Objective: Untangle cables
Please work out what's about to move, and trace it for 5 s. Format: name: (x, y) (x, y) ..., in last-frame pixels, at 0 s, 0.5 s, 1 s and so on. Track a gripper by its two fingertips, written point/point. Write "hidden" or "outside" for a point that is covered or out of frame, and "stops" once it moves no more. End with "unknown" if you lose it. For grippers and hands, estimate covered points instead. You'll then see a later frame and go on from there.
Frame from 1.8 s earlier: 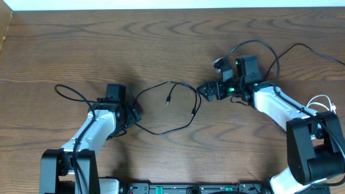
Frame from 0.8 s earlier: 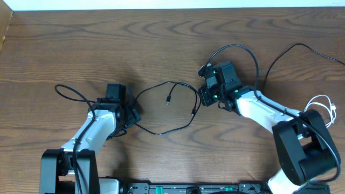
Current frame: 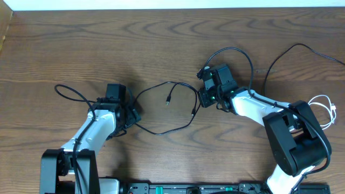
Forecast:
short black USB cable: (170, 105) (171, 103) (171, 103) (171, 103) (171, 103) (171, 103) (171, 103) (171, 103) (172, 103) (172, 104) (181, 102)
robot's left gripper: (112, 131)/(133, 119) (112, 131)/(133, 119) (112, 131)/(133, 119) (112, 131)/(133, 119) (112, 131)/(133, 119) (113, 127)/(134, 115) (114, 115)/(134, 103) (102, 107)/(123, 93) (81, 124)/(98, 105) (81, 128)/(96, 107) (93, 123)/(108, 102)
robot's right gripper: (199, 94)/(199, 93) (203, 92)/(209, 89) (209, 90)/(222, 84) (193, 96)/(205, 87) (175, 106)/(188, 95) (173, 108)/(187, 95) (173, 109)/(187, 95) (162, 109)/(174, 97) (136, 130)/(143, 118) (142, 130)/(142, 129) (160, 129)/(160, 129)

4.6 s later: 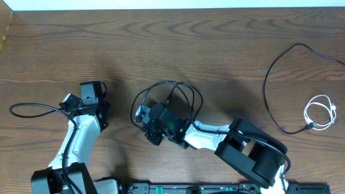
short black USB cable: (172, 104) (183, 101) (190, 100) (190, 100) (192, 100) stops
robot's left gripper: (81, 128)/(96, 107) (101, 118)/(117, 100) (127, 115)/(142, 105) (144, 116)/(159, 110) (162, 112)/(167, 110) (162, 112)/(163, 112) (152, 100)/(152, 100) (141, 103)/(147, 96) (137, 107)/(151, 92) stops
robot's right gripper: (143, 129)/(143, 129) (164, 126)/(164, 126) (165, 121)/(165, 121) (159, 127)/(169, 121) (167, 125)/(172, 122) (169, 121)/(177, 117) (167, 120)/(175, 116) (160, 123)/(166, 118) (165, 118)/(166, 118) stops

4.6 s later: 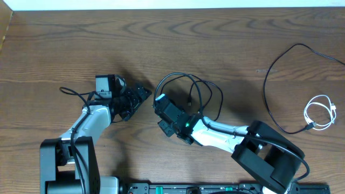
short black USB cable: (194, 100) (194, 100) (194, 100) (194, 100) (194, 100) (192, 99) (192, 98) (191, 100) (187, 104) (181, 108) (184, 109)
robot's right gripper: (166, 117)/(166, 117) (165, 117)/(166, 117) (165, 117)/(166, 117) (165, 117)/(166, 117) (164, 117)/(164, 117) (162, 111)/(162, 111) (164, 104)/(164, 104) (166, 102)/(166, 102) (154, 116)/(154, 116) (154, 122)/(154, 122) (159, 126)/(159, 126)

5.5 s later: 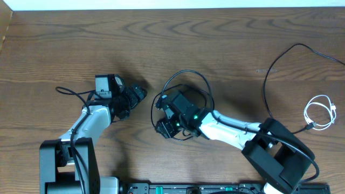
short black USB cable: (184, 109) (184, 109) (185, 109) (187, 107) (188, 106) (189, 106) (189, 106) (189, 105) (191, 104) (199, 101) (226, 97)
robot's right gripper: (156, 130)/(165, 123) (154, 132)/(159, 127) (153, 133)/(155, 131) (158, 131)/(158, 131) (178, 104)/(178, 104) (190, 109)/(204, 102) (198, 106)/(214, 103) (208, 111)/(221, 110) (218, 110)/(218, 110) (221, 107)/(221, 107) (255, 74)/(255, 74)

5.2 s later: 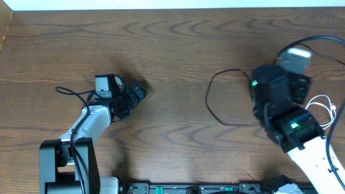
short black USB cable: (243, 96) (254, 100) (254, 100) (254, 100) (254, 100) (254, 100) (254, 100) (254, 100) (254, 100) (254, 101) (266, 96)
robot's right gripper: (302, 66)/(302, 66) (304, 71)/(325, 78) (246, 91)/(260, 92) (219, 112)/(240, 107) (218, 118)/(241, 112) (218, 118)/(241, 112) (218, 118)/(241, 112) (218, 118)/(241, 112) (218, 115)/(230, 114) (220, 113)/(220, 113) (253, 101)/(253, 101)

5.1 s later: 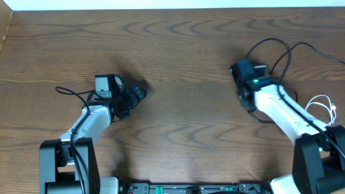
short black USB cable: (268, 94) (261, 94) (262, 93) (262, 91) stops
robot's right gripper: (262, 96)/(262, 96) (288, 95)/(296, 98) (291, 99)/(303, 105) (295, 99)/(295, 99) (291, 97)/(293, 98) (283, 86)/(309, 96) (283, 86)/(309, 96) (283, 86)/(309, 96) (283, 86)/(309, 96) (283, 86)/(309, 96) (285, 82)/(312, 93)

